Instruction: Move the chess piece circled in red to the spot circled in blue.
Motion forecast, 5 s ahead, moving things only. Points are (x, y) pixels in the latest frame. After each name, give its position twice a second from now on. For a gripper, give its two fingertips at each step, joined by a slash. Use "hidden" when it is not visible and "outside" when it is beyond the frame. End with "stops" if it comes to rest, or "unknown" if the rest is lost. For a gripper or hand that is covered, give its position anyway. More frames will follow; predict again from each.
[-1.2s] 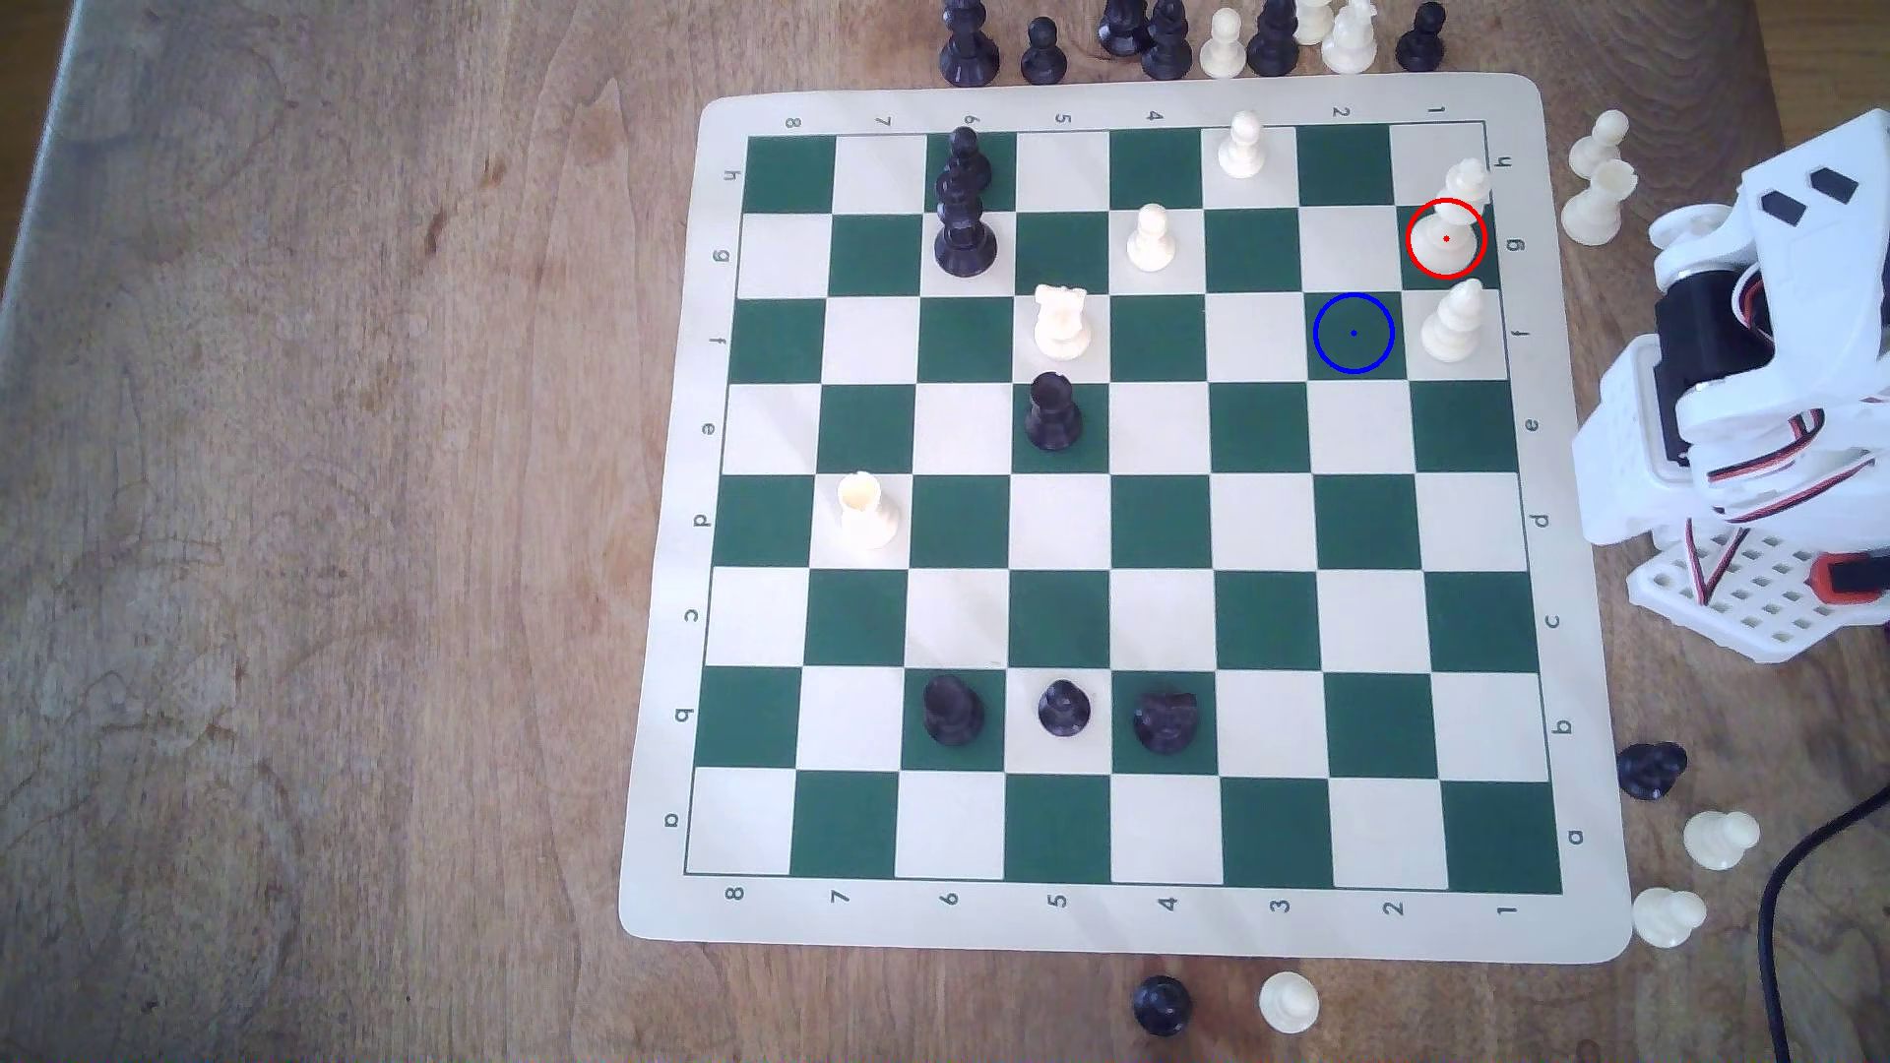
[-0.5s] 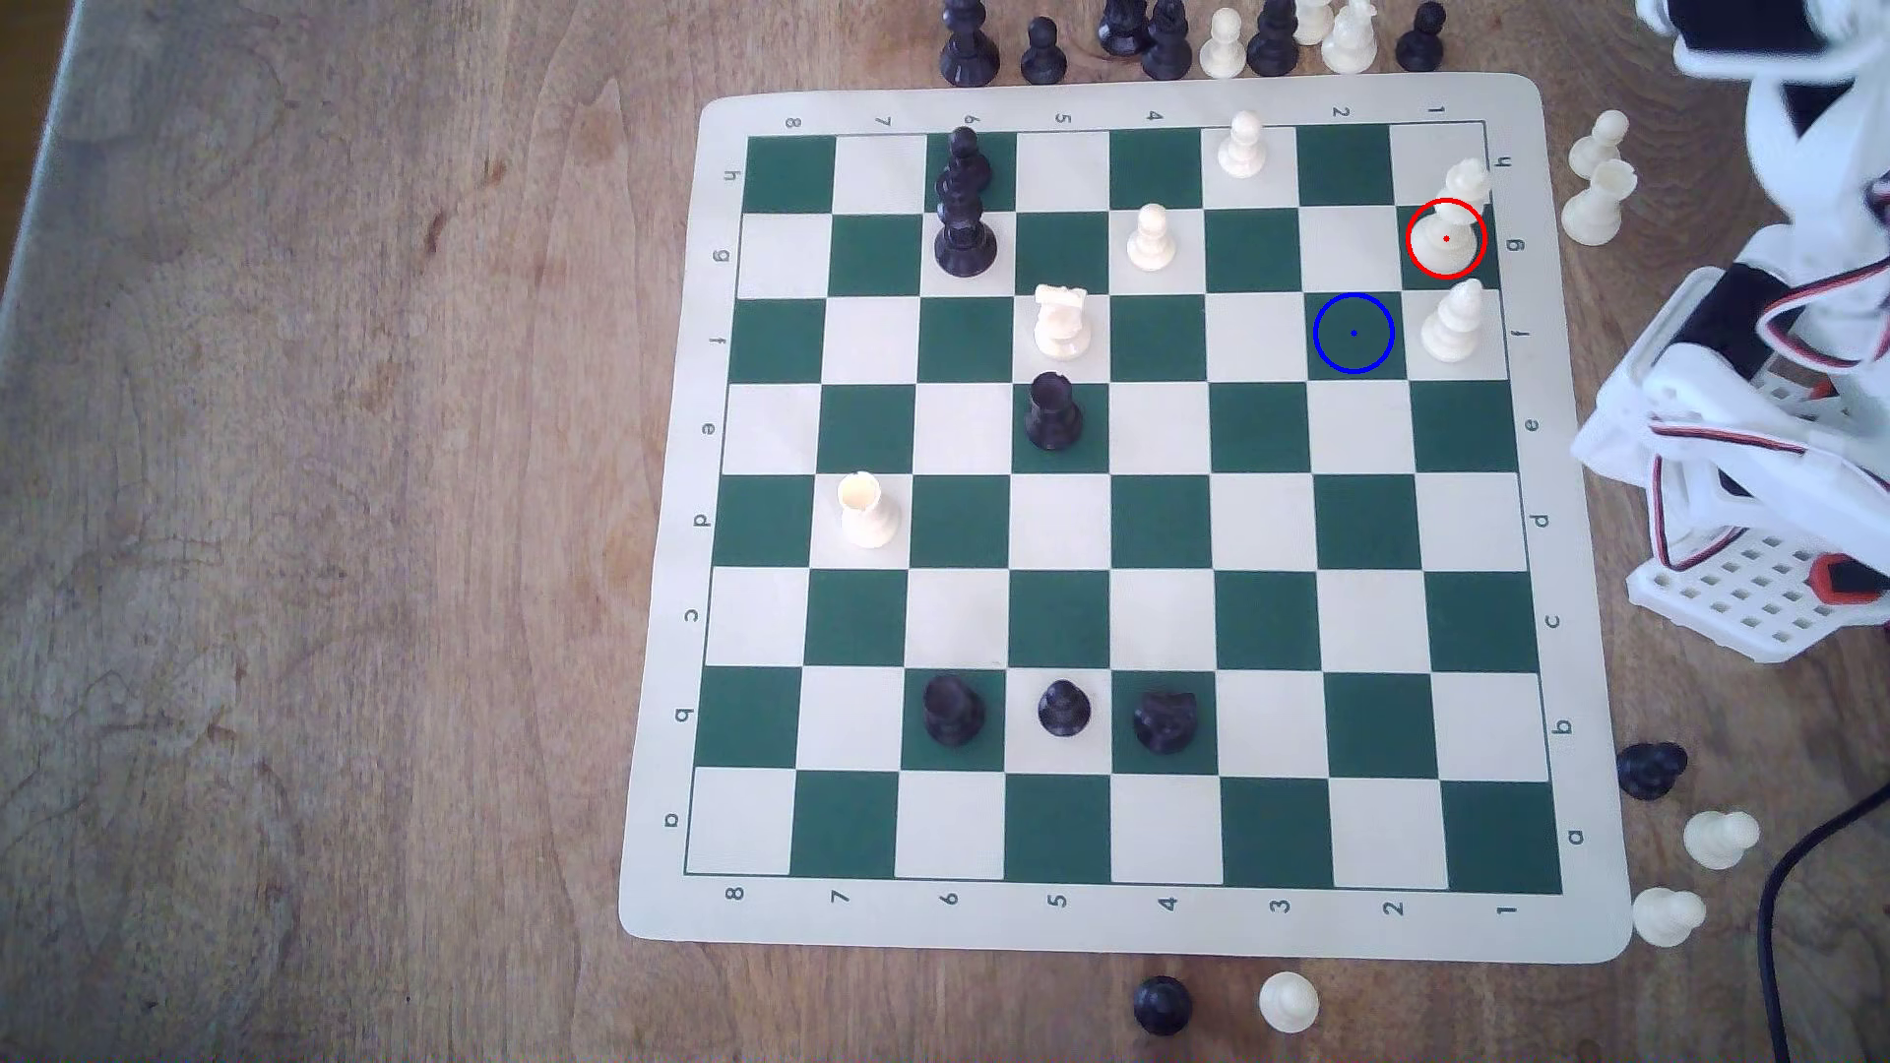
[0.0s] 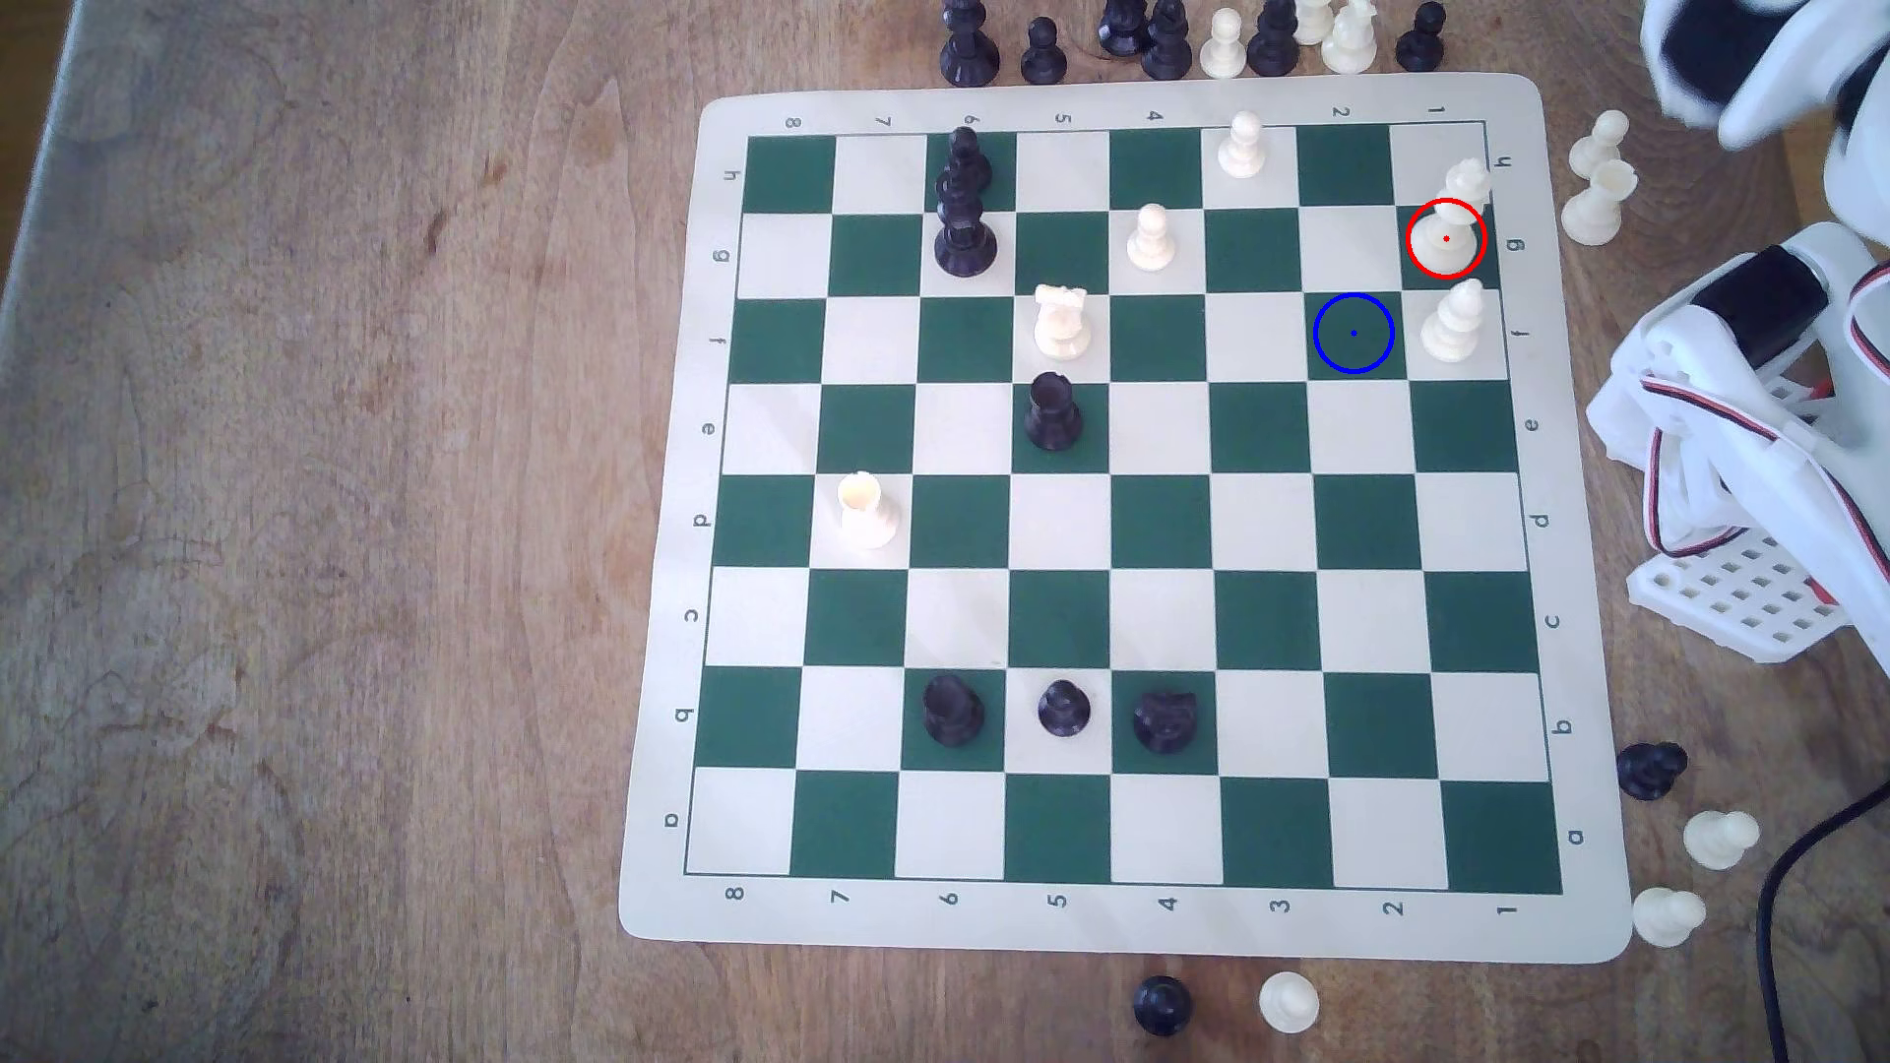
white chess king: (1453, 219) (1453, 219) (1453, 219) (1453, 219) (1453, 219) (1454, 210) (1458, 189) (1438, 207) (1403, 251) (1368, 295) (1361, 305)
white robot gripper: (1639, 35)/(1648, 50) (1521, 77)/(1524, 97) (1438, 180)/(1453, 195) (1406, 193)/(1433, 212) (1405, 216)/(1439, 234) (1417, 210)/(1448, 225) (1436, 182)/(1464, 197) (1424, 200)/(1451, 215) (1390, 247)/(1418, 264) (1356, 295)/(1386, 312) (1338, 310)/(1366, 334)

